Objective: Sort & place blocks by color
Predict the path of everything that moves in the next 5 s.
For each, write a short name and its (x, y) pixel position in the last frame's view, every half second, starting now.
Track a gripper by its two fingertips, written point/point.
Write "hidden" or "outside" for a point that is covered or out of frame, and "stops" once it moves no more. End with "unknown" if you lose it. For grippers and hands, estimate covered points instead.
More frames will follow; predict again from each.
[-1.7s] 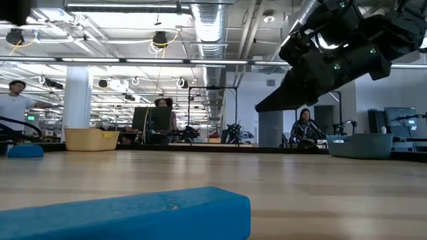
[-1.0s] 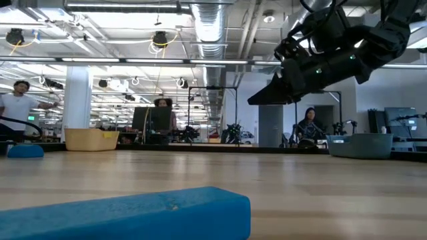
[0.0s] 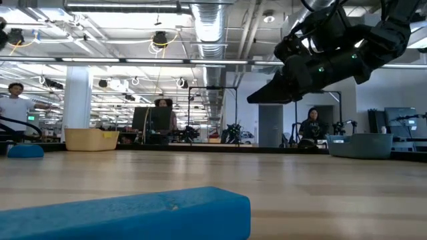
long blue rectangular block: (117, 221) (117, 221) (117, 221) (117, 221) (117, 221) (108, 221) (98, 164) (84, 157) (69, 166) (78, 170) (103, 170)
robot's left gripper: outside outside (78, 74)/(73, 56) (108, 47)/(103, 27) (120, 101)/(117, 90) (139, 104)/(140, 96) (132, 106)/(132, 98) (126, 113)/(125, 104) (81, 131)/(87, 127) (74, 129)/(78, 124) (71, 128)/(75, 123)
robot's right gripper: (247, 100)/(247, 101) (242, 79)/(240, 82) (216, 44)/(203, 57) (185, 34)/(161, 53) (235, 80)/(182, 96) (234, 227)/(174, 198) (206, 110)/(192, 101) (159, 92)/(158, 94) (92, 120)/(109, 119) (95, 164)/(111, 158) (127, 98)/(137, 97)

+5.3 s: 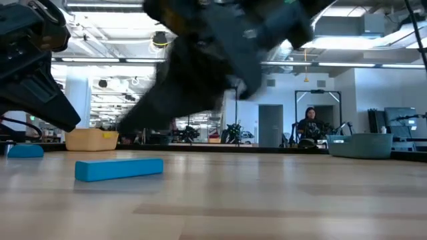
long blue rectangular block: (119, 169) (118, 169) (109, 164) (111, 124) (94, 87) (87, 88) hidden hidden hidden hidden hidden
robot's left gripper: (75, 127)/(78, 122) (72, 137)/(75, 133) (97, 105)/(91, 95) (102, 102)/(94, 90) (104, 108)/(88, 102) (103, 88)/(94, 86) (77, 100)/(68, 100) outside outside outside (32, 42)/(29, 43)
robot's right gripper: (122, 128)/(124, 124) (135, 178)/(135, 169) (134, 168)/(137, 166) (136, 122)/(139, 116) (111, 85)/(116, 83) (114, 96)/(120, 94) (104, 81)/(121, 82) (111, 85)/(133, 86) (112, 88)/(134, 89) (51, 82)/(87, 97) (30, 99)/(61, 108)

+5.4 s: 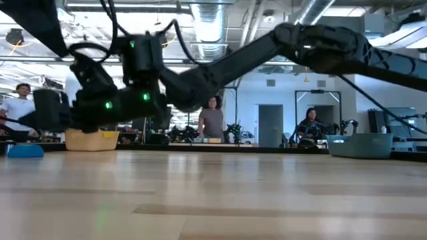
robot's left gripper: (64, 50)/(68, 55) (98, 63)/(105, 73) (91, 64)/(97, 74) (28, 87)/(38, 96) (26, 94)/(36, 98) (50, 95)/(62, 95) (68, 109)/(81, 113) (74, 122)/(85, 130) (61, 140)/(73, 151) (37, 141)/(49, 151) (32, 135)/(44, 140)
robot's right gripper: (24, 118)/(53, 120) (57, 151)/(79, 151) (72, 113)/(80, 125) (79, 93)/(83, 97) (96, 68)/(97, 68) (133, 36)/(133, 36) (142, 65)/(142, 65) (190, 58)/(190, 58) (214, 68)/(215, 69) (215, 74)/(216, 75) (216, 78)/(217, 80)

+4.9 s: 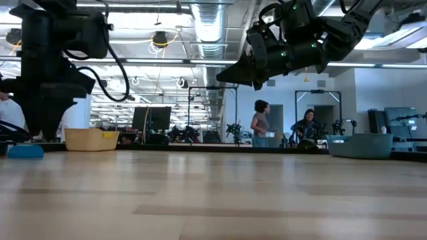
small blue block: (25, 151) (25, 151) (25, 152) (22, 153) (9, 153) (2, 153) (4, 153) (14, 147) (35, 131) hidden hidden
robot's left gripper: (35, 134)/(48, 139) (27, 141)/(34, 148) (34, 150)/(37, 158) (41, 152)/(42, 156) (13, 149)/(6, 151) (14, 149)/outside outside outside (25, 136)/(16, 137) outside outside

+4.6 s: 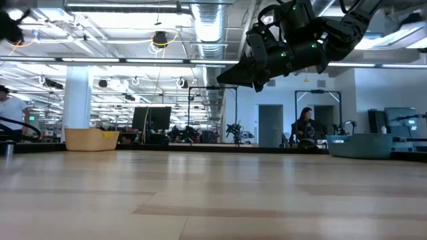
robot's left gripper: outside outside outside (36, 83)/outside outside outside (24, 117)/outside (38, 83)/outside outside outside outside
robot's right gripper: (216, 80)/(217, 81) (215, 78)/(216, 80) (216, 82)/(217, 83) (222, 93)/(223, 94) (213, 45)/(213, 46) (226, 21)/(226, 22) (226, 17)/(226, 19) (227, 22)/(227, 24) stops

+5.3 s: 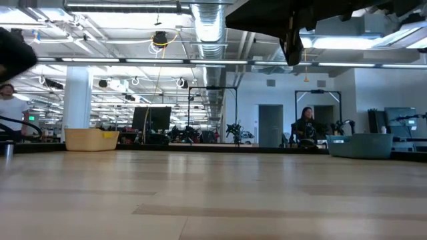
robot's left gripper: outside outside outside outside (123, 72)/(118, 72) (161, 48)/(161, 42) (146, 41)/(146, 36) (136, 44)/(135, 38) (125, 54)/(124, 49) (116, 65)/(115, 60) (117, 66)/(116, 62)
robot's right gripper: (226, 21)/(227, 23) (228, 20)/(228, 22) (228, 20)/(228, 22) (224, 24)/(225, 26) (195, 18)/(195, 20) (269, 10)/(268, 10) (311, 9)/(310, 10) (329, 28)/(329, 29) (336, 50)/(336, 51) (338, 52)/(337, 54) (337, 53)/(337, 54)

